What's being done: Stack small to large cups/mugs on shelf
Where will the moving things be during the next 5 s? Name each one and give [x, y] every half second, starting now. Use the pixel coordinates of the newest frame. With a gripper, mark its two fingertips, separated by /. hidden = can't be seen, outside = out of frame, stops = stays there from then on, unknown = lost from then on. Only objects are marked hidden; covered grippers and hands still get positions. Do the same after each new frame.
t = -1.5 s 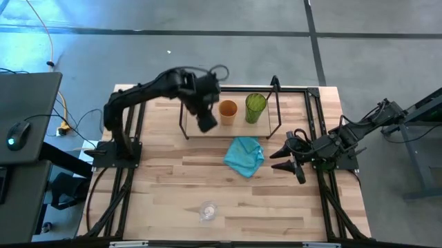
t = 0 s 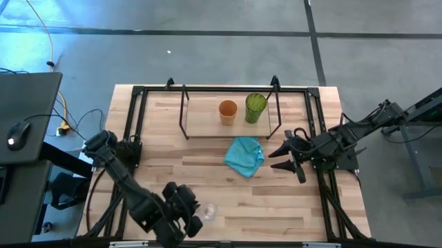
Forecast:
robot's left gripper: [198, 203]/[200, 205] [192, 218]/[194, 220] [195, 230]/[197, 232] [200, 214]/[202, 216] [204, 205]/[205, 206] [209, 202]/[209, 204] stops
robot's right gripper: [271, 166]/[269, 158] [267, 157]/[265, 149] [267, 159]/[265, 150] [269, 164]/[266, 155] [271, 168]/[268, 159] [272, 170]/[268, 161] [274, 173]/[270, 164] [273, 173]/[270, 164] [273, 174]/[270, 165] [268, 179]/[265, 170] [268, 180]/[265, 171]

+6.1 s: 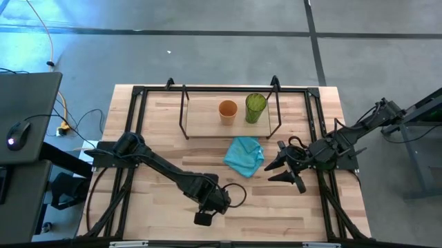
robot's left gripper: [212, 202]/[211, 205] [210, 201]/[209, 202] [209, 197]/[209, 197] [207, 172]/[207, 172] [203, 137]/[203, 137] [194, 108]/[194, 108] [199, 101]/[199, 101] [200, 103]/[200, 103] stops
robot's right gripper: [268, 180]/[265, 171] [268, 180]/[265, 171] [268, 180]/[265, 171] [270, 182]/[266, 174] [269, 182]/[265, 173] [262, 160]/[261, 152] [262, 159]/[261, 152] [263, 164]/[262, 156] [266, 167]/[264, 159] stops

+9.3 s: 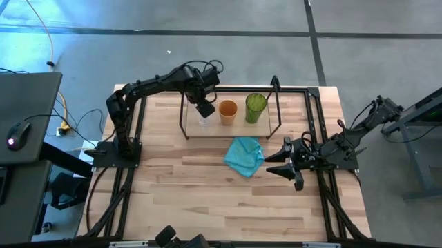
robot's left gripper: [198, 102]/[202, 108] [199, 78]/[204, 84] [179, 57]/[183, 64] [158, 61]/[158, 71] [164, 58]/[164, 68] [179, 76]/[178, 85] [178, 87]/[177, 97] [180, 92]/[182, 100] [177, 105]/[177, 113] [159, 109]/[158, 116] [153, 113]/[152, 121]
robot's right gripper: [266, 169]/[265, 161] [266, 169]/[265, 161] [270, 154]/[269, 144] [283, 132]/[282, 122] [291, 123]/[291, 113] [296, 120]/[296, 111] [295, 120]/[295, 110] [294, 121]/[294, 112] stops

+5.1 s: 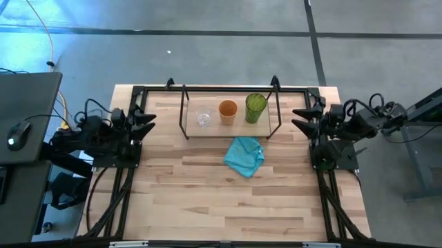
robot's left gripper: [156, 116]/[155, 123] [164, 126]/[163, 134] [172, 134]/[171, 141] [173, 134]/[172, 141] [174, 145]/[172, 153] stops
robot's right gripper: [292, 120]/[292, 111] [299, 112]/[300, 104] [309, 102]/[309, 95] [307, 102]/[308, 96] [306, 105]/[306, 98] [301, 114]/[301, 106] [293, 136]/[294, 128] [298, 149]/[295, 140] [303, 149]/[299, 140] [312, 150]/[308, 143] [312, 153]/[308, 146]

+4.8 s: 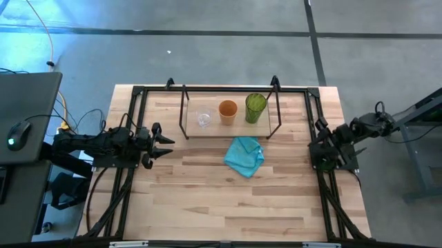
robot's right gripper: [311, 153]/[307, 146] [320, 155]/[316, 148] [330, 135]/[327, 128] [323, 153]/[318, 146] [322, 171]/[316, 165] [321, 170]/[316, 164] [319, 170]/[314, 164] [307, 165]/[302, 159] [300, 157]/[296, 152] [292, 157]/[288, 153] [285, 152]/[282, 148]

